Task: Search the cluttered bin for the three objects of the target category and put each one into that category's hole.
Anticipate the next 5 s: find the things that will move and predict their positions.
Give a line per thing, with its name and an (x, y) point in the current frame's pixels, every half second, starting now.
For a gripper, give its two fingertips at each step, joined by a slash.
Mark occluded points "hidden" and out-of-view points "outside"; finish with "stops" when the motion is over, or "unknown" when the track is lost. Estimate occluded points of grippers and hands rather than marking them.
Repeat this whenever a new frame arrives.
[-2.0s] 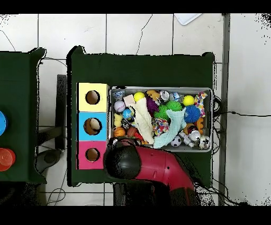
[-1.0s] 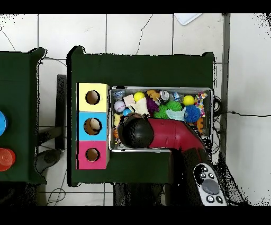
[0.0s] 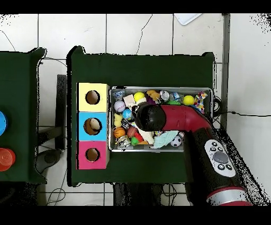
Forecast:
tan plush toy: (154, 96) (154, 96) hidden hidden hidden (154, 96) (154, 96) (155, 96) (156, 96) hidden (125, 123)
gripper: (141, 107)/(149, 106) (145, 99)/(153, 98) (152, 90)/(161, 89) (153, 87)/(161, 86) (150, 94)/(158, 93) (151, 97)/(159, 95) (155, 97)/(159, 96) (159, 97)/(160, 97) (158, 98)/(159, 98) (143, 104)/(144, 104) (119, 126)/(119, 126)

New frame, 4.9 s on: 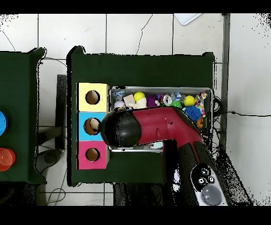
tan plush toy: (131, 115) (113, 141) (108, 164) (96, 180) (85, 191) (88, 188) (93, 185) (92, 186) (89, 190) (85, 191) (82, 178)
gripper: (126, 115)/(127, 115) (112, 145)/(113, 144) (111, 166)/(112, 166) (101, 182)/(102, 182) (85, 195)/(85, 195) (90, 190)/(91, 190) (95, 187)/(96, 187) (95, 188)/(96, 188) (91, 194)/(92, 194) (87, 196)/(88, 196) (83, 179)/(83, 179)

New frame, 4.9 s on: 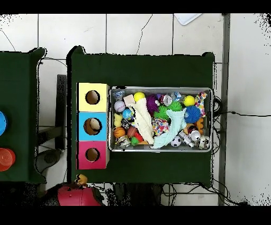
tan plush toy: (82, 180) (82, 172) hidden hidden hidden hidden (97, 143) (99, 141) (97, 143) (93, 153) (94, 161)
gripper: (83, 180)/(84, 180) (84, 172)/(85, 172) (86, 169)/(87, 169) (83, 168)/(84, 168) (81, 159)/(82, 159) (91, 149)/(92, 149) (100, 144)/(101, 144) (101, 143)/(102, 143) (98, 147)/(99, 147) (94, 157)/(95, 157) (95, 167)/(96, 167)

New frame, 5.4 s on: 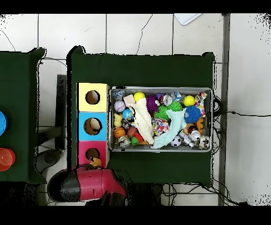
tan plush toy: (96, 163) (95, 162) (93, 162) (92, 162) (92, 162) (91, 160) (89, 155) (88, 150) (91, 151) (93, 153) (92, 153)
gripper: (97, 165)/(98, 165) (96, 165)/(97, 165) (93, 165)/(94, 165) (92, 165)/(93, 165) (92, 165)/(93, 165) (91, 163)/(92, 163) (90, 159)/(91, 159) (88, 153)/(89, 153) (82, 152)/(91, 153) stops

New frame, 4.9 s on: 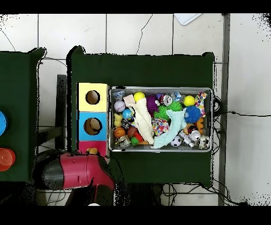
gripper: (82, 153)/(91, 153) (87, 149)/(97, 150) (95, 150)/(95, 150) (94, 157)/(94, 157) (95, 163)/(95, 163) (98, 161)/(98, 161) stops

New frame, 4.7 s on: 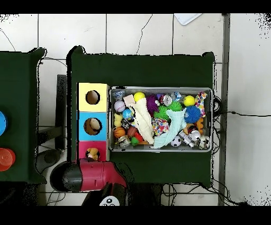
gripper: (98, 161)/(98, 161) (98, 161)/(98, 161) (98, 161)/(98, 161) (96, 162)/(96, 162) (92, 165)/(92, 165) (94, 162)/(94, 162) (96, 159)/(96, 159) (96, 156)/(96, 156) (96, 152)/(96, 152) (98, 152)/(98, 152) (100, 153)/(100, 153)

